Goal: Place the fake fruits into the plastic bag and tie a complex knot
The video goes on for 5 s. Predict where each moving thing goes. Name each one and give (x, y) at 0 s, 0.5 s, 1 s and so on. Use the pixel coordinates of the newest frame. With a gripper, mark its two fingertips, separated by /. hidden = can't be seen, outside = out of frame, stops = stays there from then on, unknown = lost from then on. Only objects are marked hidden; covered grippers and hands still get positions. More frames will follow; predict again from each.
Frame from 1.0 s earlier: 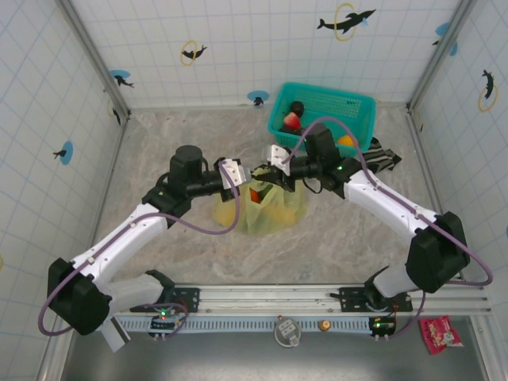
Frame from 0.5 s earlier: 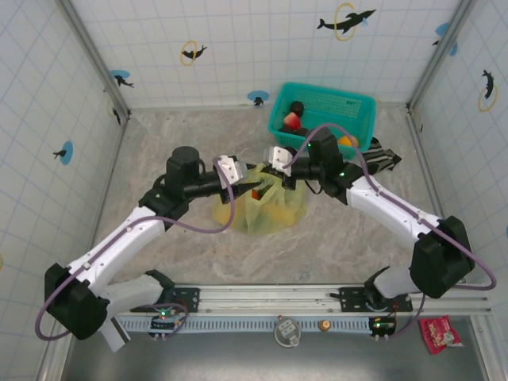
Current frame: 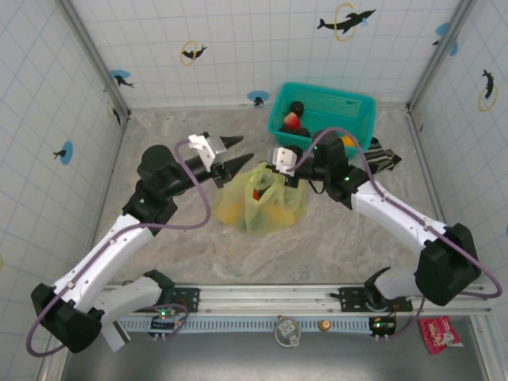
robot's left gripper: (244, 139)/(252, 155) (255, 171)/(259, 178) (257, 169)/(262, 180) (262, 170)/(263, 173) (263, 172)/(263, 172) (258, 172)/(258, 172) (257, 172)/(257, 172) (259, 173)/(259, 173) (258, 172)/(258, 172) (254, 168)/(254, 168) (238, 161)/(238, 161)
robot's right gripper: (261, 164)/(261, 164) (259, 164)/(259, 164) (259, 164)/(259, 164) (258, 165)/(258, 165) (261, 173)/(263, 161) (266, 195)/(271, 187) (256, 193)/(266, 183) (252, 189)/(260, 181) (255, 183)/(255, 183) (264, 190)/(264, 190) (278, 194)/(278, 194)

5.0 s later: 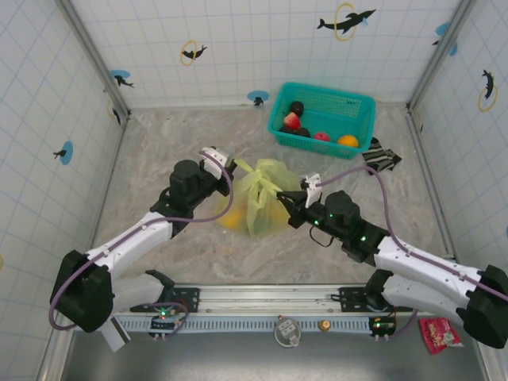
yellow plastic bag with fake fruits: (260, 199) (261, 198) (270, 207) stops
robot's left gripper: (237, 161)/(237, 161) (220, 171)/(220, 171) (218, 174)/(218, 174) (212, 175)/(221, 178) (184, 184)/(212, 188) (149, 194)/(176, 188) (149, 203)/(175, 197) stops
robot's right gripper: (278, 194)/(278, 194) (321, 190)/(321, 190) (334, 193)/(334, 193) (327, 191)/(339, 194) (340, 171)/(369, 174) (377, 195)/(406, 206) (359, 191)/(387, 196) (351, 194)/(378, 196) stops

